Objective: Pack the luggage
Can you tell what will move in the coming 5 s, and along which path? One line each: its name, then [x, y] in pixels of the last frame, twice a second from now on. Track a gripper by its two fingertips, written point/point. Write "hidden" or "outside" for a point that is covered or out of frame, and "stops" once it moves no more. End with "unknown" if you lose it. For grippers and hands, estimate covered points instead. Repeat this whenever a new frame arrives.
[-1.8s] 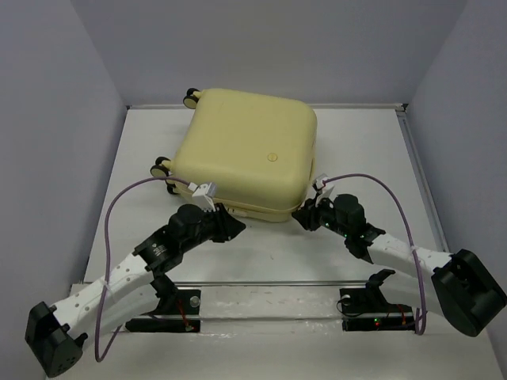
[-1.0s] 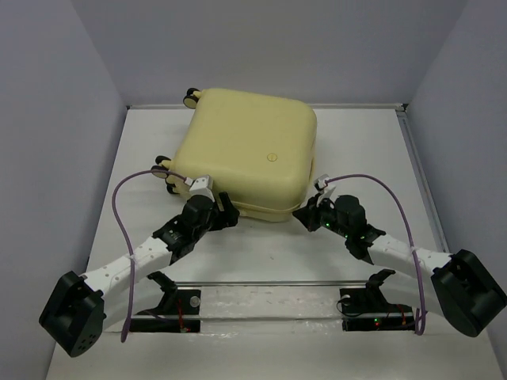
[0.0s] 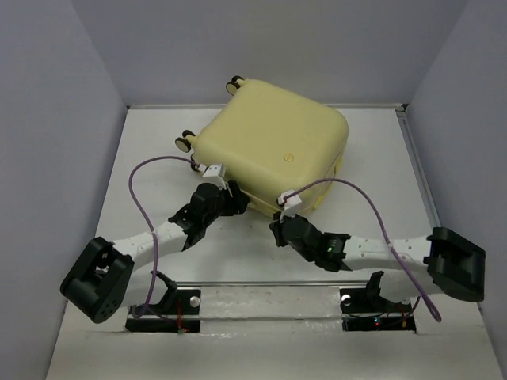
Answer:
yellow hard-shell suitcase: [270, 146] [273, 146] [273, 146] [273, 146] [273, 146] [265, 149] [256, 153] [252, 149] [255, 140] [257, 130] [257, 130]
robot's left gripper: [235, 198]/[249, 198] [198, 165]/[219, 157] [183, 144]/[199, 128] [194, 138]/[206, 121] [202, 130]/[207, 118] [180, 160]/[182, 148] [192, 194]/[195, 184] [235, 200]/[244, 194] [274, 194]/[286, 193] [283, 184]/[295, 182] [283, 187]/[294, 184]
robot's right gripper: [267, 227]/[267, 227] [259, 219]/[259, 219] [256, 221]/[256, 221] [256, 221]/[256, 221] [257, 221]/[257, 221] [273, 209]/[273, 209] [222, 233]/[222, 233] [271, 211]/[271, 211] [257, 237]/[257, 237] [280, 219]/[280, 219] [288, 202]/[300, 199]

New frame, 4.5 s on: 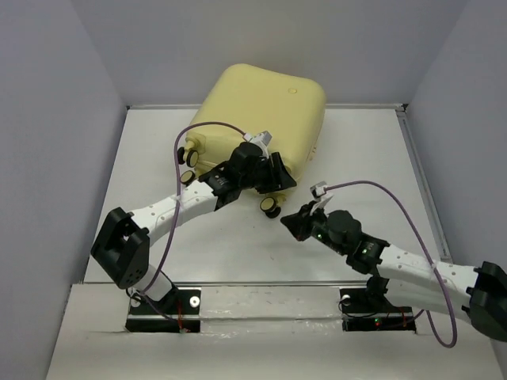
yellow hard-shell suitcase: [257, 130] [257, 130] [257, 130] [258, 129] [258, 128] [266, 124] [274, 127] stops
robot's left gripper: [283, 184]/[295, 182] [283, 187]/[294, 184] [286, 186]/[296, 182] [290, 185]/[300, 181] [295, 184]/[305, 179] [316, 173]/[326, 167] [316, 171]/[335, 164] [191, 159]/[216, 153] [211, 179]/[234, 176] [224, 178]/[237, 176] [226, 178]/[238, 175]
robot's right gripper: [280, 218]/[280, 218] [288, 202]/[300, 199] [279, 194]/[288, 191] [284, 190]/[287, 189] [285, 188]/[285, 188] [276, 182]/[276, 182] [261, 193]/[261, 193] [266, 199]/[267, 198] [273, 202]/[292, 200] [279, 184]/[298, 184] [288, 181]/[306, 182]

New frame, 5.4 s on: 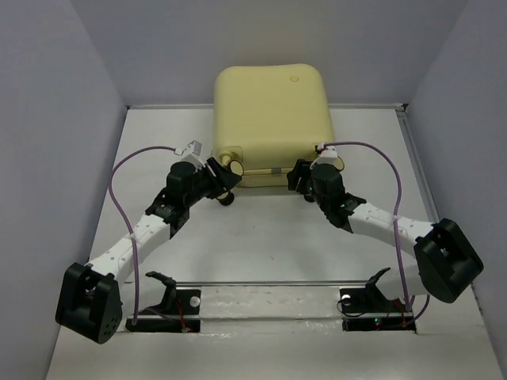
yellow hard-shell suitcase: [273, 127] [272, 129] [274, 131] [274, 131] [277, 131] [280, 132] [279, 133] [277, 139] stops
robot's left gripper: [231, 181]/[240, 177] [229, 184]/[237, 181] [235, 181]/[239, 180] [232, 186]/[248, 181] [245, 183]/[253, 180] [244, 181]/[253, 176] [247, 177]/[254, 170] [243, 192]/[250, 185] [245, 194]/[256, 185] [235, 186]/[247, 178] [219, 193]/[228, 189]
robot's right gripper: [289, 173]/[303, 173] [293, 180]/[304, 180] [298, 176]/[303, 176] [301, 177]/[303, 176] [298, 181]/[299, 181] [277, 193]/[278, 192] [225, 193]/[226, 192] [216, 221]/[229, 216] [241, 217]/[262, 208] [231, 191]/[252, 183] [242, 176]/[247, 175]

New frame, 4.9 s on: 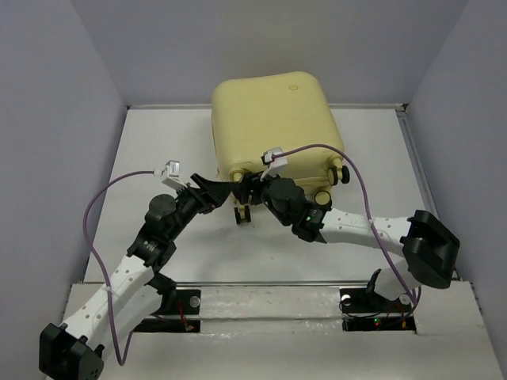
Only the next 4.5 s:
yellow hard-shell suitcase: [277, 139] [277, 139] [277, 139] [277, 138] [278, 137] [278, 137] [279, 136] [279, 141] [279, 149] [280, 156]
robot's left gripper: [221, 188]/[232, 183] [222, 211]/[229, 209] [227, 197]/[235, 196] [228, 196]/[236, 195] [229, 196]/[237, 195] [235, 191]/[243, 190] [237, 190]/[238, 190] [225, 186]/[226, 186] [221, 188]/[228, 185] [142, 156]/[163, 150]
robot's right gripper: [236, 180]/[252, 175] [246, 167]/[247, 167] [229, 193]/[252, 181] [228, 192]/[252, 179] [246, 190]/[262, 181] [247, 189]/[263, 178] [247, 189]/[260, 179] [255, 195]/[269, 186] [259, 207]/[272, 197] [243, 228]/[265, 207]

